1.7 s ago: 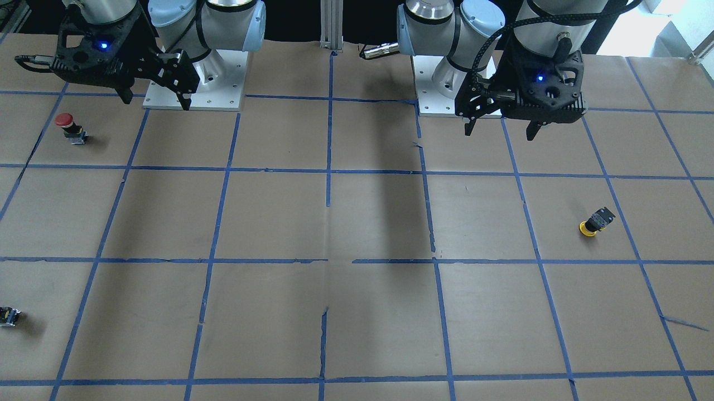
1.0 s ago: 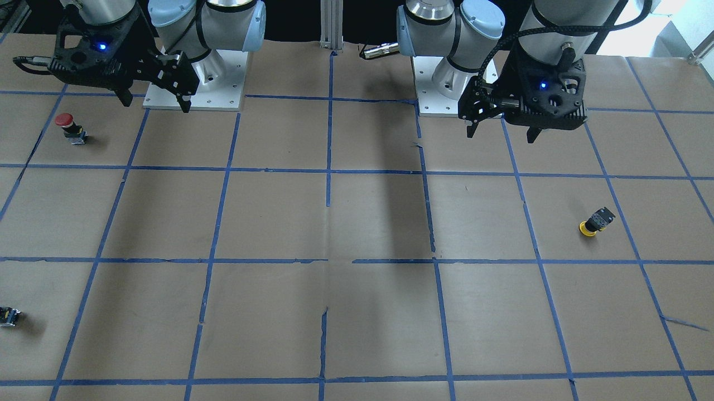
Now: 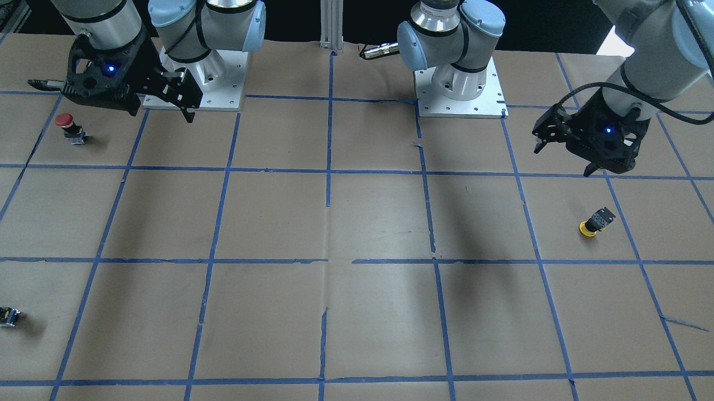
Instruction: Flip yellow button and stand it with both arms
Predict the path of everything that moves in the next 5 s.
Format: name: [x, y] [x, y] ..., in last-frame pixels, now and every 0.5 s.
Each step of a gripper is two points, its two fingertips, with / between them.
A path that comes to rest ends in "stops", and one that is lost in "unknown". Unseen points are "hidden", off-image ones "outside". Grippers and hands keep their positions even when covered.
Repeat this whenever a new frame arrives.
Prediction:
yellow push button: [597, 222] [597, 222] [597, 222] [597, 222] [597, 222] [597, 222] [597, 222] [591, 221] [541, 200] [490, 178] [424, 145]
robot's left gripper: [594, 184]/[552, 160] [617, 212]/[581, 184] [620, 222]/[590, 192] [622, 234]/[594, 204] [613, 233]/[587, 204] [612, 233]/[586, 207] [611, 233]/[588, 210] [607, 229]/[594, 217] [586, 215]/[573, 202] [496, 180]/[483, 165] [405, 147]/[396, 130]
robot's right gripper: [194, 122]/[144, 116] [192, 137]/[144, 128] [188, 165]/[140, 157] [186, 171]/[137, 162] [188, 169]/[140, 159] [190, 144]/[141, 135] [194, 131]/[144, 123] [195, 130]/[146, 122] [194, 130]/[145, 121] [194, 129]/[145, 120] [200, 133]/[154, 122]

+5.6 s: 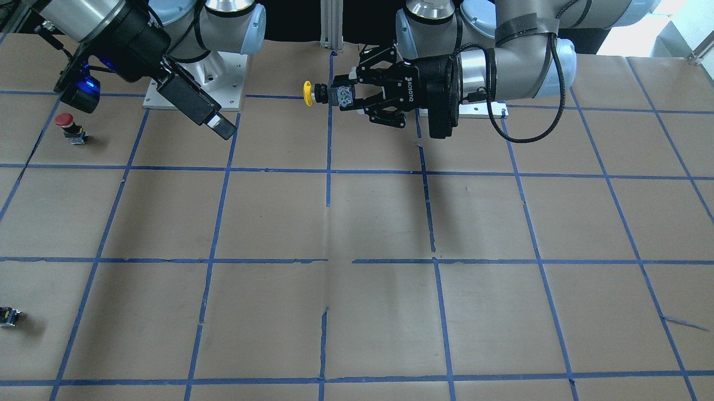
yellow push button: [328, 95] [315, 79] [312, 76] [311, 75] [311, 73] [311, 72] [311, 72] [285, 84] [246, 104] [201, 128] [134, 166]
robot's left gripper: [339, 103]/[333, 82] [323, 85]/[319, 62] [322, 85]/[319, 62] [321, 84]/[318, 61] [321, 83]/[318, 59] [321, 82]/[318, 58] [321, 81]/[318, 57] [325, 88]/[320, 48] [338, 98]/[330, 48] [368, 110]/[345, 69] [403, 117]/[370, 87]
robot's right gripper: [231, 133]/[217, 112] [247, 137]/[244, 108] [261, 112]/[260, 83] [279, 96]/[276, 69] [289, 89]/[286, 61] [291, 85]/[288, 58] [295, 82]/[294, 68] [293, 82]/[292, 69] [272, 96]/[269, 85] [191, 130]/[180, 124] [132, 173]/[113, 173]

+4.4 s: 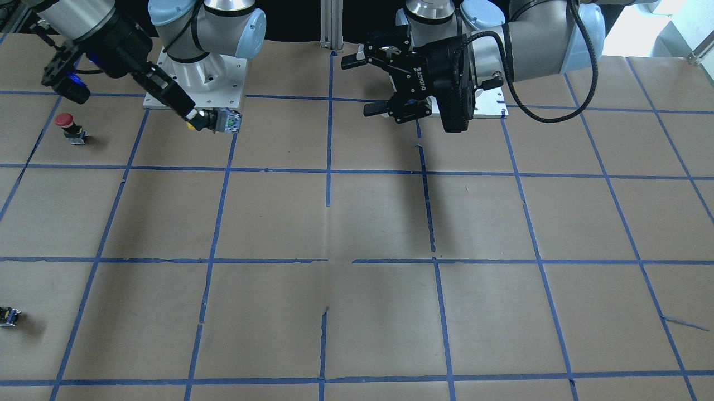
yellow push button: [214, 120] [147, 159] [85, 184] [44, 187] [38, 195] [32, 203] [33, 207] [37, 209] stops
robot's left gripper: [360, 108]/[341, 64] [395, 117]/[364, 85] [444, 116]/[400, 93] [475, 107]/[421, 93] [501, 106]/[444, 99] [512, 103]/[454, 101] [509, 99]/[453, 100] [506, 98]/[450, 99] [518, 117]/[464, 118] [530, 132]/[477, 131] [533, 146]/[480, 143]
robot's right gripper: [207, 125]/[198, 118] [143, 165]/[125, 163] [86, 186]/[64, 191] [49, 185]/[26, 193] [40, 196]/[19, 207] [35, 198]/[16, 209] [40, 200]/[21, 212] [46, 203]/[28, 215] [48, 194]/[11, 217] [22, 172]/outside [32, 146]/outside

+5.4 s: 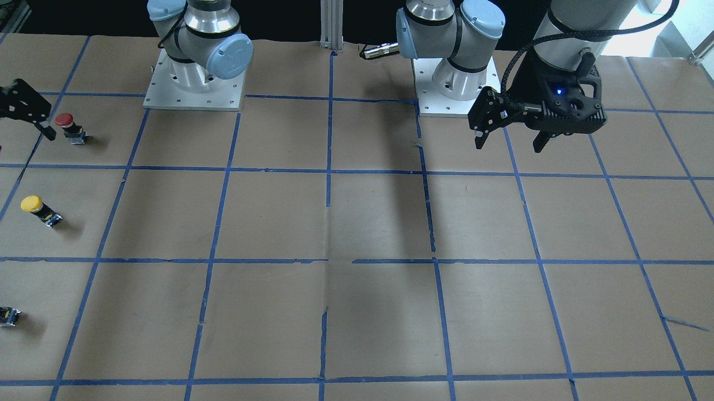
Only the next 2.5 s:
robot's right gripper: [62, 138]/[11, 150] [126, 142]/[75, 144] [168, 138]/[115, 136] [179, 127]/[125, 119] [181, 118]/[127, 110] [195, 111]/[141, 105]

